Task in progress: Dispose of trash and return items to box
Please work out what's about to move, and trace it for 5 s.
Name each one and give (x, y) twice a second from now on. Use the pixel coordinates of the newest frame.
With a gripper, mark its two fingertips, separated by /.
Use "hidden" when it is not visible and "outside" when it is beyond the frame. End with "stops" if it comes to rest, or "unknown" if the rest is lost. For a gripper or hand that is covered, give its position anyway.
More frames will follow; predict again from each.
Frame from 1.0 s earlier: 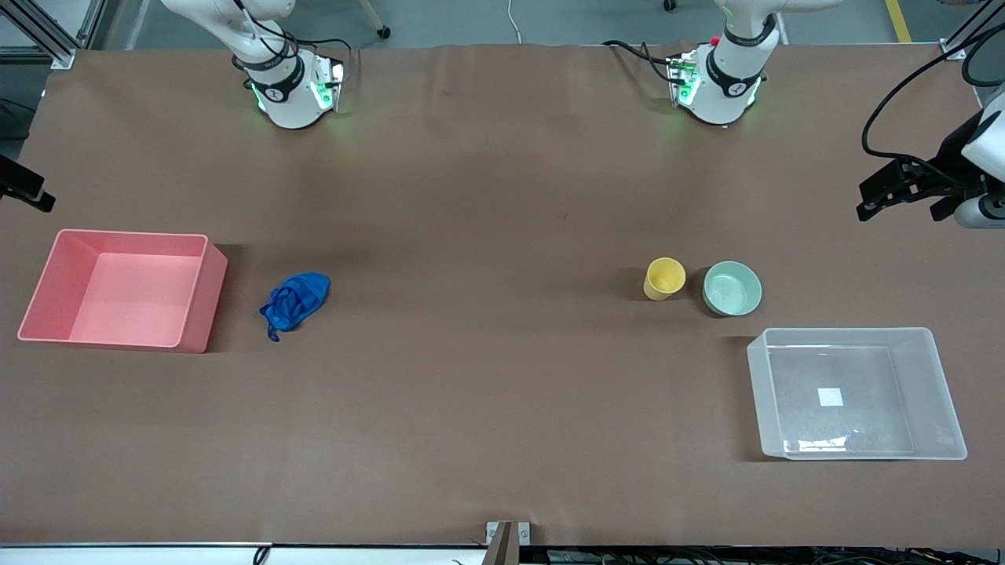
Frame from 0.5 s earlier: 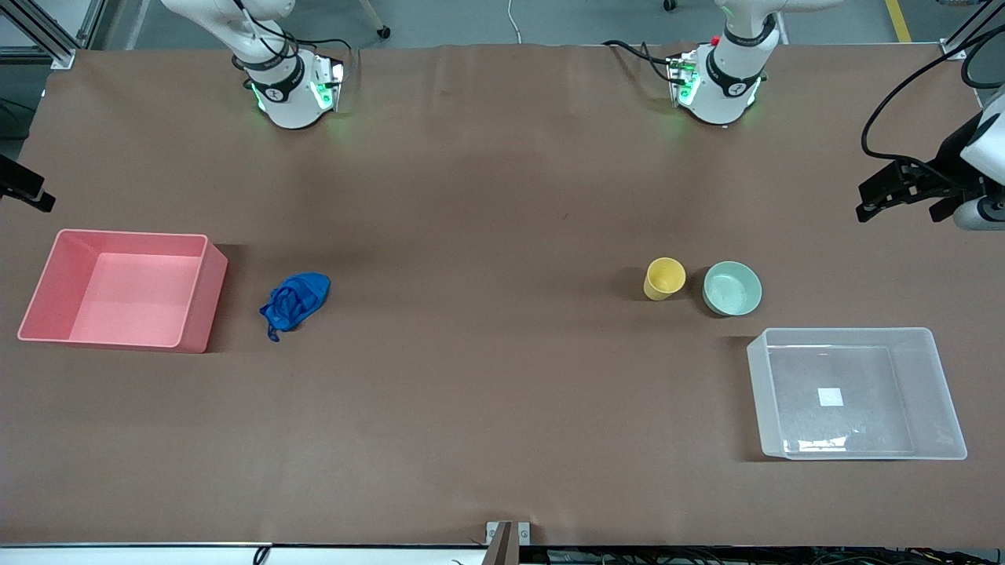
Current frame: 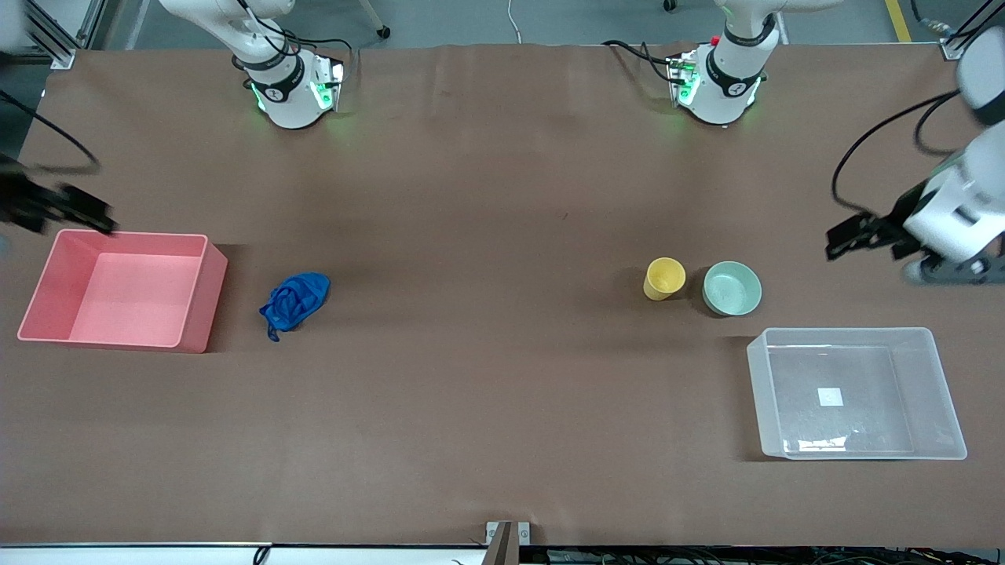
crumpled blue cloth: (295, 303) (295, 303) (297, 302) (300, 301) (287, 297) (181, 279) (100, 281) (151, 300) stops
mint green bowl: (732, 289) (732, 289) (731, 288) (730, 287) (737, 288) (797, 316) (827, 381) (808, 392) stops
robot's left gripper: (831, 254)/(891, 254) (772, 289)/(819, 288) (737, 288)/(778, 287) (735, 294)/(755, 294) (757, 285)/(759, 285) (830, 320)/(832, 320) (854, 384)/(856, 384) (828, 394)/(833, 393) (841, 402)/(874, 402) (804, 327)/(852, 332) (722, 269)/(765, 279)
robot's right gripper: (45, 227)/(110, 230) (216, 298)/(262, 298) (252, 313)/(291, 312) (279, 312)/(293, 312) (278, 309)/(284, 309) (135, 286)/(144, 286) (71, 291)/(79, 291) (124, 302)/(143, 302) (91, 297)/(139, 300) (92, 261)/(145, 270) outside/(50, 188)

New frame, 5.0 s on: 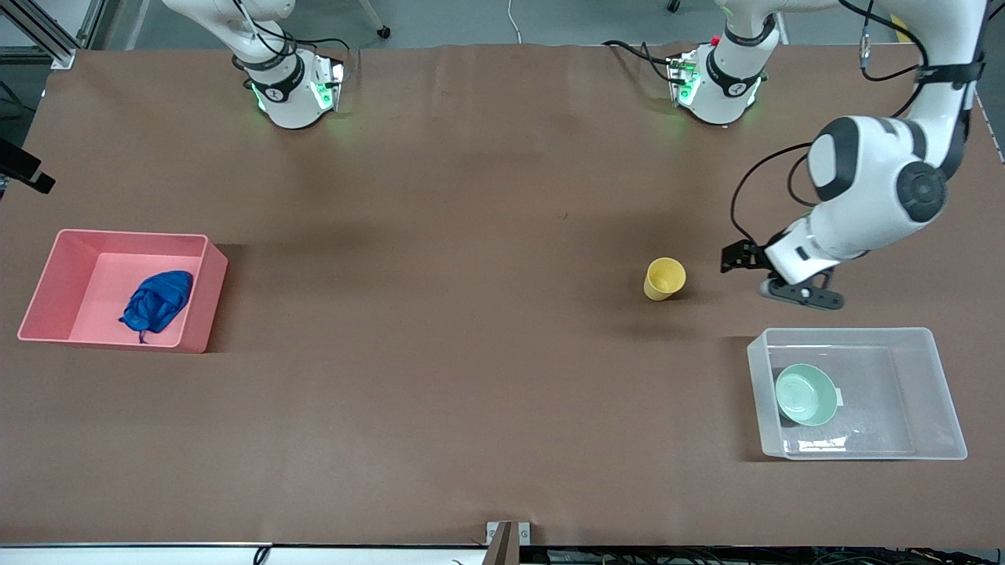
yellow cup: (664, 279) (664, 279) (664, 279) (676, 288) (767, 324) (834, 371) (820, 389) (818, 393) stops
robot's left gripper: (723, 269)/(766, 279) (673, 278)/(711, 291) (668, 281)/(687, 287) (681, 290)/(682, 291) (785, 331)/(786, 332) (855, 377)/(857, 378) (835, 392)/(838, 393) (838, 400)/(868, 404) (903, 363)/(963, 371) (894, 249)/(956, 251) (928, 208)/(1001, 211)

